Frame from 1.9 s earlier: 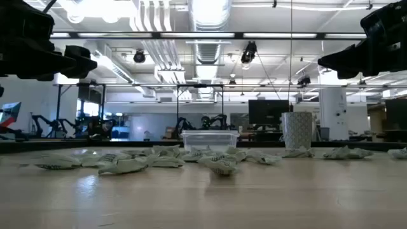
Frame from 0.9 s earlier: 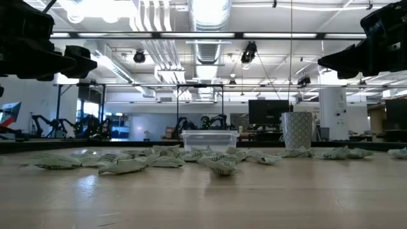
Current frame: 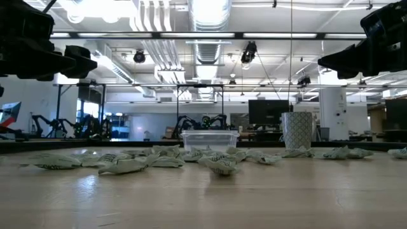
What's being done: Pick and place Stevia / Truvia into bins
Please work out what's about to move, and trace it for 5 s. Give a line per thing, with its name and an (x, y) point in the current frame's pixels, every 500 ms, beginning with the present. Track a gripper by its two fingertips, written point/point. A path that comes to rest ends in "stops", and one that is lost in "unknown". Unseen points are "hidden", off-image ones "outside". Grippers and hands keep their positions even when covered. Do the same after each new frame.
robot's left gripper: (94, 76)/(75, 76) (94, 75)/(75, 76) (94, 75)/(75, 75) (94, 75)/(75, 76) (94, 75)/(75, 76) (94, 75)/(75, 76) (98, 28)/(81, 13) (94, 7)/outside (110, 16)/(97, 3) (136, 22)/(127, 11) (157, 81)/(155, 81)
robot's right gripper: (321, 63)/(319, 64) (321, 62)/(319, 64) (321, 59)/(319, 62) (321, 59)/(319, 62) (321, 59)/(319, 62) (321, 61)/(319, 64) (320, 38)/(318, 41) (328, 48)/(324, 51) (334, 10)/(330, 14) outside (296, 21)/(293, 23)

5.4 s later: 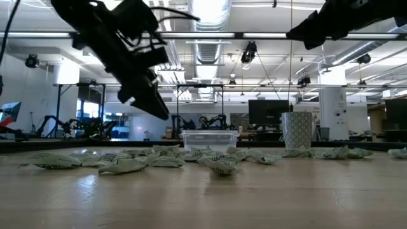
pale green sweetener packet: (167, 151) (167, 151) (167, 151) (167, 151) (172, 142) (195, 106) (208, 122) (211, 143) stops
pale green sweetener packet: (291, 153) (291, 153) (291, 153) (291, 153) (291, 153) (291, 153) (291, 153) (291, 153) (291, 153) (289, 150) (279, 135)
robot's left gripper: (167, 113)/(166, 118) (166, 135)/(165, 140) (164, 142)/(162, 146) (162, 150)/(160, 153) (164, 146)/(164, 146) (193, 108)/(193, 108) (203, 118)/(204, 119) (192, 96)/(192, 98) (173, 70)/(170, 68) (157, 80)/(153, 78) (156, 83)/(150, 81)
robot's right gripper: (290, 36)/(288, 38) (294, 47)/(292, 49) (299, 61)/(296, 62) (299, 61)/(296, 63) (300, 65)/(298, 67) (302, 76)/(299, 77) (300, 72)/(298, 74) (306, 97)/(304, 97) (295, 127)/(289, 125) (287, 148)/(282, 145) (294, 155)/(292, 154)

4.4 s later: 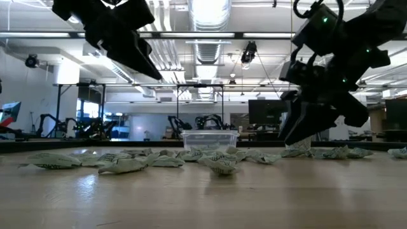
pale green sweetener packet: (291, 153) (281, 138) (272, 123) (224, 106) (206, 137) (203, 146) stops
pale green sweetener packet: (135, 154) (135, 154) (135, 154) (135, 154) (135, 154) (135, 154) (135, 154) (138, 151) (157, 132) (198, 101) (207, 142)
robot's left gripper: (159, 77)/(155, 75) (156, 82)/(150, 80) (153, 86)/(148, 84) (140, 103)/(134, 101) (133, 110)/(126, 110) (130, 124)/(124, 126) (133, 144)/(126, 150) (134, 150)/(131, 152) (154, 130)/(154, 130) (197, 98)/(197, 98) (201, 116)/(203, 119)
robot's right gripper: (287, 144)/(281, 141) (292, 154)/(289, 152) (264, 123)/(264, 123) (214, 96)/(214, 96) (208, 121)/(209, 120) (209, 88)/(208, 88) (249, 72)/(246, 73) (280, 65)/(277, 67) (291, 74)/(288, 76) (289, 72)/(286, 74) (294, 80)/(290, 82)

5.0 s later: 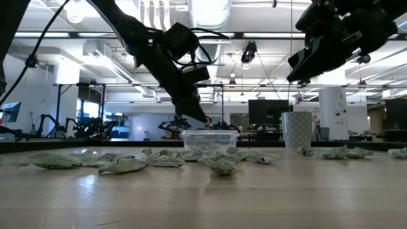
pale green sweetener packet: (305, 151) (305, 151) (305, 151) (304, 146) (288, 139) (248, 128) (216, 122) (217, 137) (217, 143) stops
robot's left gripper: (201, 116)/(203, 119) (183, 93)/(183, 94) (178, 79)/(177, 79) (176, 81)/(174, 81) (167, 88)/(163, 88) (137, 109)/(131, 109) (129, 112)/(121, 111) (136, 113)/(128, 113) (147, 142)/(140, 146) (149, 147)/(143, 153) (152, 155)/(149, 158)
robot's right gripper: (294, 80)/(290, 82) (307, 119)/(305, 119) (307, 142)/(303, 141) (303, 152)/(301, 150) (277, 120)/(277, 120) (223, 95)/(223, 95) (211, 119)/(211, 119) (210, 112)/(212, 111) (235, 96)/(233, 97) (257, 76)/(253, 79) (276, 87)/(273, 88)

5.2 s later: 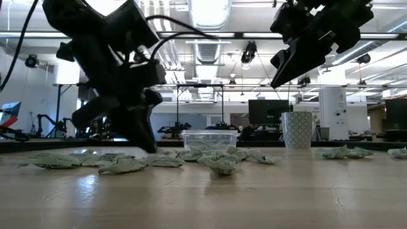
pale green sweetener packet: (162, 153) (179, 148) (197, 144) (211, 141) stops
pale green sweetener packet: (336, 153) (336, 153) (336, 153) (336, 153) (336, 153) (336, 153) (336, 153) (336, 153) (332, 153) (328, 152) (319, 153)
robot's left gripper: (154, 148)/(153, 149) (186, 106)/(186, 107) (199, 107)/(199, 107) (203, 112)/(204, 115) (182, 94)/(181, 96) (182, 75)/(180, 75) (181, 73)/(178, 73) (180, 74)/(177, 74) (180, 74)/(177, 74) (179, 76)/(175, 76) (170, 88)/(166, 89)
robot's right gripper: (277, 86)/(274, 87) (280, 90)/(277, 91) (279, 90)/(276, 91) (284, 97)/(281, 98) (320, 133)/(317, 134) (326, 139)/(320, 141) (324, 144)/(317, 145) (323, 147)/(316, 148) (325, 157)/(320, 157) (318, 155)/(317, 154) (289, 126)/(289, 126)

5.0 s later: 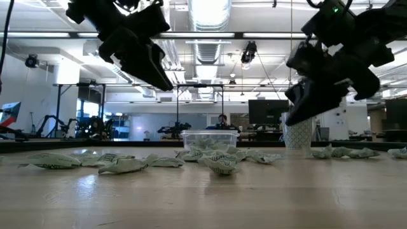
pale green sweetener packet: (319, 153) (319, 153) (318, 153) (270, 114) (229, 106) (216, 133) (214, 139) stops
pale green sweetener packet: (190, 155) (190, 155) (190, 155) (190, 155) (190, 155) (190, 155) (190, 155) (190, 155) (189, 147) (187, 137) (200, 114)
robot's left gripper: (170, 88)/(166, 89) (169, 89)/(165, 89) (169, 89)/(165, 89) (169, 89)/(165, 90) (165, 93)/(162, 93) (159, 98)/(154, 98) (165, 109)/(159, 111) (189, 131)/(185, 136) (184, 147)/(180, 151) (177, 150)/(176, 150) (198, 110)/(198, 111)
robot's right gripper: (289, 126)/(289, 126) (311, 147)/(304, 147) (313, 159)/(309, 158) (264, 119)/(264, 119) (221, 101)/(221, 101) (208, 122)/(209, 121) (219, 109)/(219, 109) (270, 97)/(266, 100) (283, 68)/(278, 72) (283, 76)/(279, 80) (282, 76)/(278, 79)

